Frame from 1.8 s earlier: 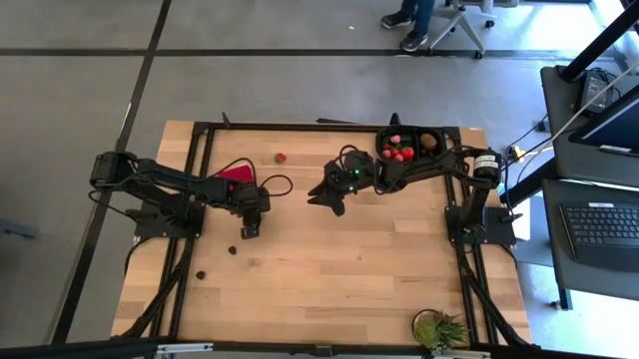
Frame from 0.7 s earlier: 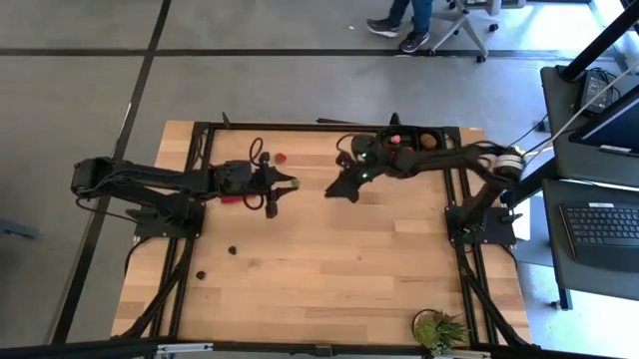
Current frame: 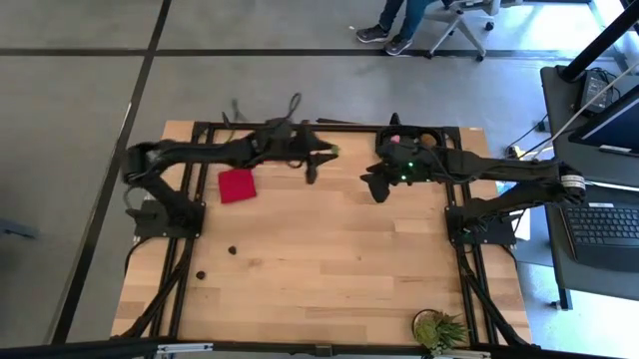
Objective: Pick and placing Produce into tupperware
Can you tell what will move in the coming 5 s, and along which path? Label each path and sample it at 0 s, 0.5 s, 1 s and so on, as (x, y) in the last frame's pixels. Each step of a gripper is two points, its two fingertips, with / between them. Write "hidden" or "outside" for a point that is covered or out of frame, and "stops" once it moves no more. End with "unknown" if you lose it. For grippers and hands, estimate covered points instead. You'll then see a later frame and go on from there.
pale-topped strawberry: (334, 151) hidden hidden hidden hidden (387, 150) stops
robot's left gripper: (335, 148)/(336, 155) (383, 139)/(384, 145) (399, 139)/(401, 143) (392, 137)/(396, 141) (393, 138)/(397, 145) (388, 119)/(390, 129) (326, 120)/(328, 131) (308, 133)/(310, 142) (277, 146)/(282, 155) (270, 133)/(280, 144) (274, 141)/(283, 152)
robot's right gripper: (360, 177)/(366, 170) (384, 156)/(391, 149) (391, 163)/(398, 156) (390, 165)/(397, 158) (390, 165)/(397, 158) (392, 167)/(399, 160) (388, 169)/(395, 162) (385, 171)/(392, 163) (380, 168)/(387, 160) (373, 169)/(380, 161) (371, 167)/(378, 160)

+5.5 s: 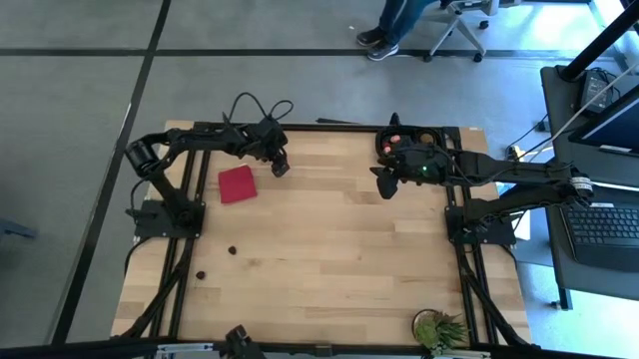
red strawberry: hidden hidden hidden hidden hidden hidden (292, 168) (296, 184) stops
robot's left gripper: (280, 151)/(287, 162) (280, 150)/(287, 160) (281, 155)/(287, 166) (280, 158)/(284, 165) (280, 158)/(284, 164) (287, 155)/(290, 161) (298, 163)/(298, 172) (303, 181)/(303, 191) stops
robot's right gripper: (370, 169)/(377, 162) (370, 169)/(377, 162) (370, 169)/(377, 162) (370, 169)/(377, 162) (370, 169)/(377, 162) (353, 172)/(359, 165) (324, 174)/(328, 167) (313, 179)/(317, 172) (311, 184)/(316, 174) (309, 191)/(314, 175) (306, 192)/(312, 176)

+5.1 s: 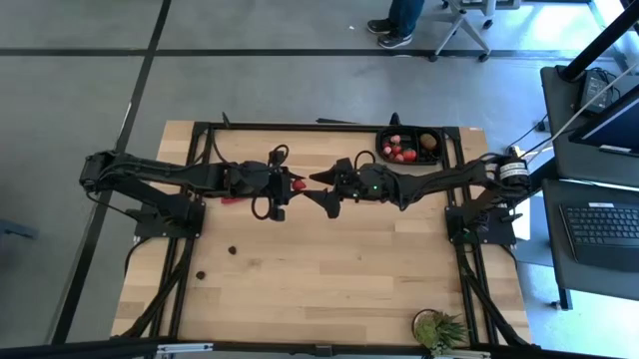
red strawberry: (299, 184) (299, 185) (299, 185) (298, 185) (297, 185) (318, 162) hidden hidden (396, 138) stops
robot's left gripper: (304, 179)/(305, 190) (306, 180)/(306, 190) (304, 180)/(304, 190) (304, 178)/(304, 187) (303, 178)/(303, 192) (294, 176)/(296, 193) (274, 156)/(281, 170) (269, 152)/(276, 165) (268, 153)/(275, 166) (267, 153)/(274, 167) (258, 169)/(264, 182)
robot's right gripper: (303, 192)/(309, 177) (292, 193)/(296, 177) (288, 195)/(291, 182) (289, 192)/(290, 185) (290, 191)/(292, 184) (309, 164)/(313, 159) (370, 115)/(378, 113) (388, 121)/(396, 120) (391, 138)/(400, 136) (390, 140)/(405, 136) (340, 136)/(352, 126)

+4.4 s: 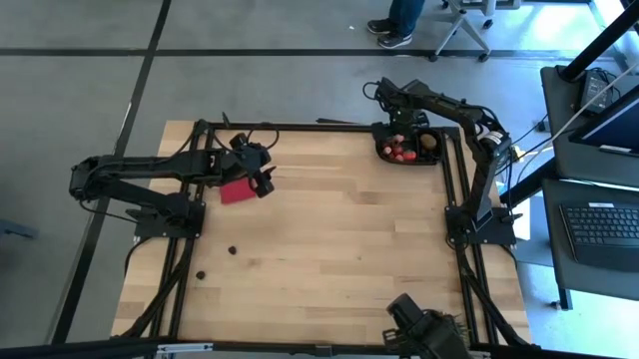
blackberry: (233, 250) (233, 250) (233, 250) (233, 250) (233, 250) hidden hidden hidden hidden hidden (288, 196)
robot's left gripper: (268, 153)/(275, 166) (260, 165)/(267, 178) (243, 183)/(247, 197) (239, 211)/(239, 226) (242, 233)/(241, 247) (235, 242)/(235, 254) (231, 244)/(231, 256) (235, 246)/(234, 258) (235, 248)/(234, 256) (242, 244)/(241, 249) (278, 211)/(277, 216)
robot's right gripper: (389, 139)/(403, 136) (351, 128)/(364, 120) (316, 185)/(324, 171) (310, 195)/(317, 181) (309, 194)/(316, 180) (310, 194)/(316, 180) (309, 194)/(316, 180) (309, 194)/(316, 180) (309, 194)/(316, 180) (309, 201)/(314, 189) (307, 203)/(310, 193)

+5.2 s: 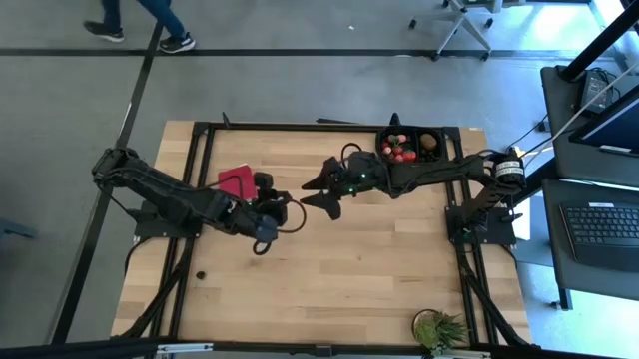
blackberry: (288, 196) (296, 188) (300, 186) (301, 187) (303, 184) (317, 169) (327, 157) hidden hidden hidden hidden
robot's left gripper: (287, 194)/(287, 200) (297, 183)/(298, 188) (301, 182)/(302, 188) (303, 184)/(303, 190) (302, 183)/(303, 192) (301, 182)/(301, 190) (289, 184)/(290, 190) (288, 185)/(288, 189) (289, 186)/(289, 189) (289, 187)/(289, 189) (274, 188)/(274, 188)
robot's right gripper: (301, 201)/(302, 188) (297, 196)/(299, 181) (297, 195)/(299, 181) (298, 194)/(298, 186) (298, 193)/(298, 188) (301, 186)/(301, 181) (339, 151)/(342, 149) (410, 129)/(415, 129) (423, 148)/(429, 148) (420, 149)/(429, 148) (392, 137)/(406, 137)

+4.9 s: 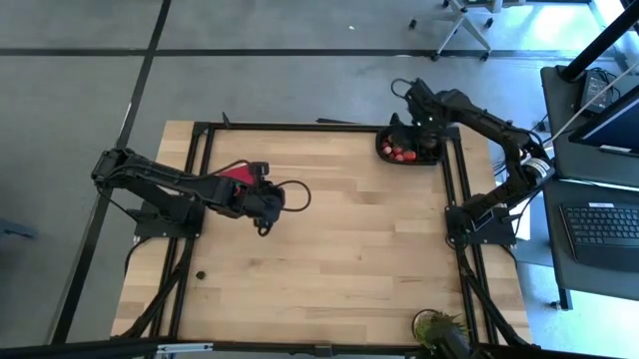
robot's left gripper: (278, 188)/(278, 188) (266, 199)/(266, 200) (254, 206)/(258, 222) (216, 232)/(230, 244) (198, 263)/(215, 271) (196, 274)/(213, 281) (196, 275)/(214, 282) (199, 274)/(213, 281) (203, 274)/(211, 278) (203, 276)/(208, 279) (231, 270)/(235, 274)
robot's right gripper: (401, 144)/(415, 144) (339, 147)/(349, 140) (321, 179)/(327, 167) stops

